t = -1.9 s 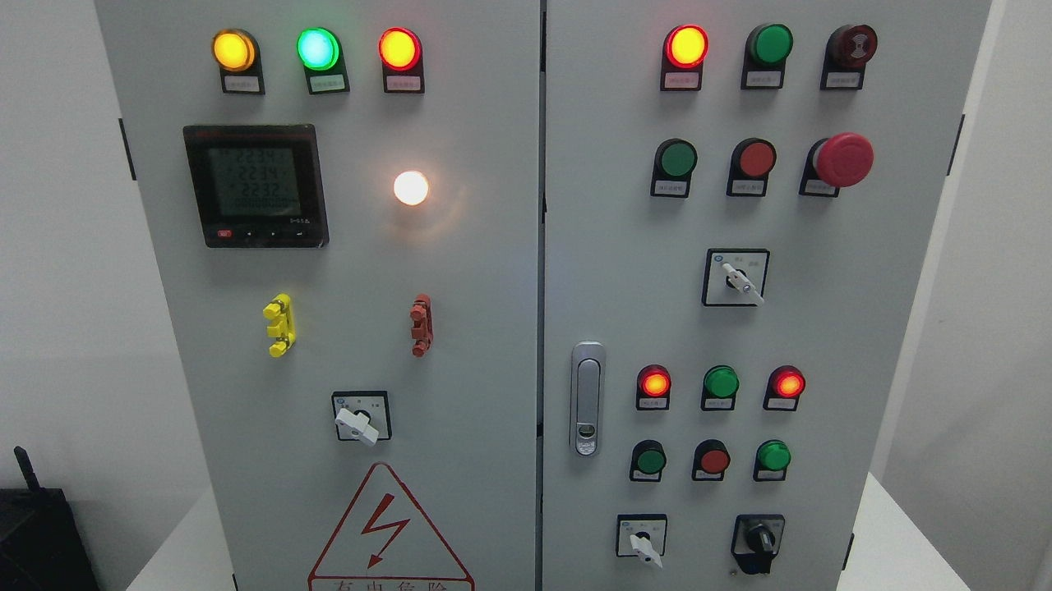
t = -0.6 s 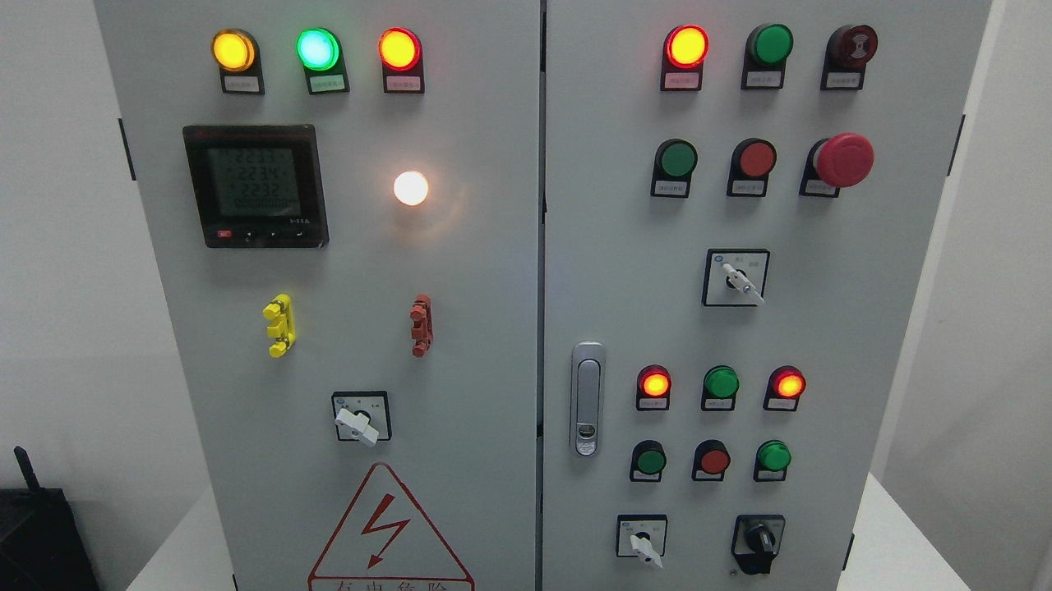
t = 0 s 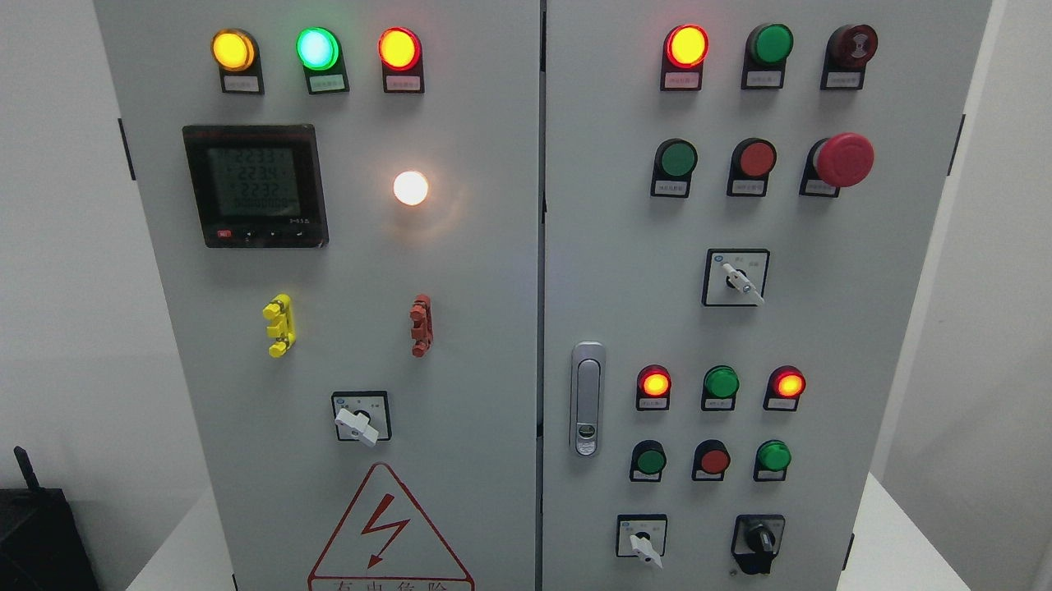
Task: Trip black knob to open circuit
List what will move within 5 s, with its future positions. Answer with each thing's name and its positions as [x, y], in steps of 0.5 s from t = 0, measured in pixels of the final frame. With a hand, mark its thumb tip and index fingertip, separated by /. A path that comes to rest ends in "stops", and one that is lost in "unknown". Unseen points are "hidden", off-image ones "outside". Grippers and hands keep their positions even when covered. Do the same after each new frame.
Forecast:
robot hand: outside outside outside outside outside outside outside outside [799, 589]/[804, 586] [792, 589]/[797, 573] [773, 589]/[776, 563]

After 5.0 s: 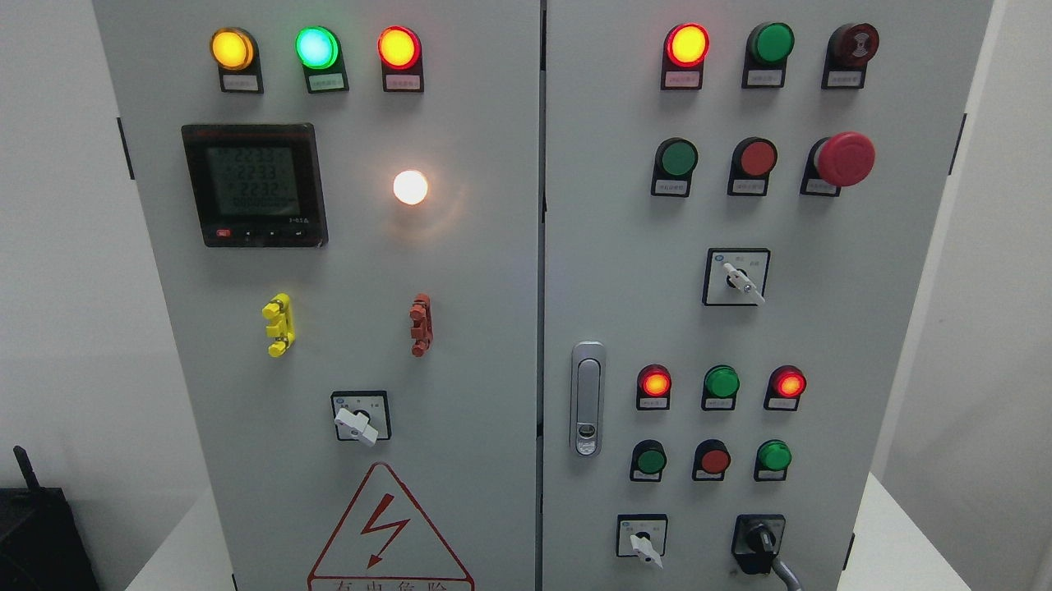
robot hand: [773, 589]/[776, 563] [768, 589]/[773, 564] [764, 589]/[769, 565] [759, 589]/[764, 565] [756, 589]/[761, 565] [753, 589]/[758, 565] [750, 589]/[754, 565] [748, 589]/[753, 565] [750, 589]/[754, 565] [753, 589]/[758, 565] [763, 589]/[768, 565]

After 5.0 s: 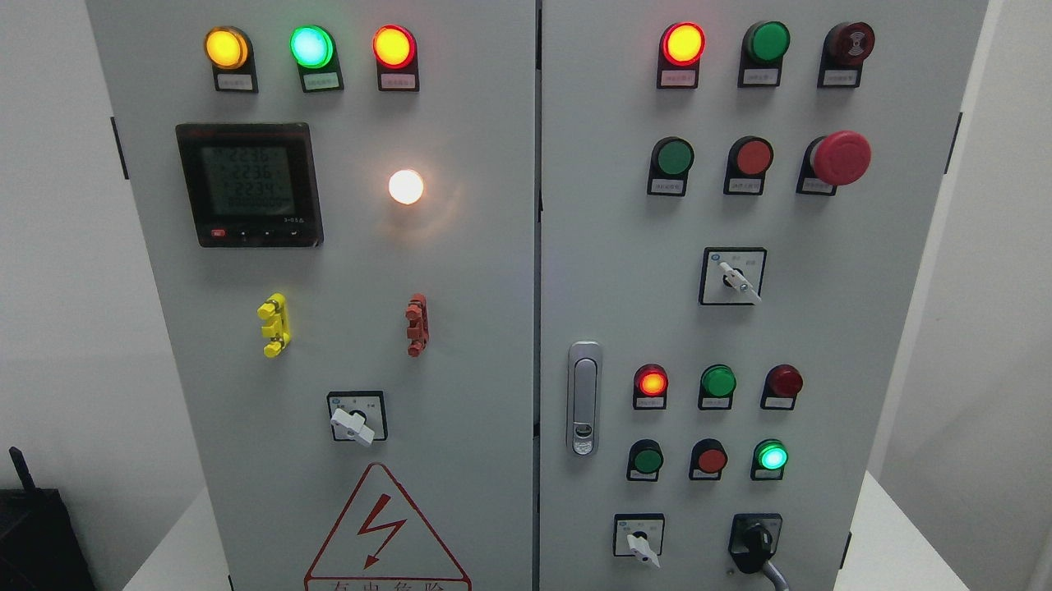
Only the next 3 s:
robot hand: [763, 589]/[768, 565] [768, 589]/[773, 566] [779, 589]/[784, 570] [786, 589]/[791, 573] outside outside outside

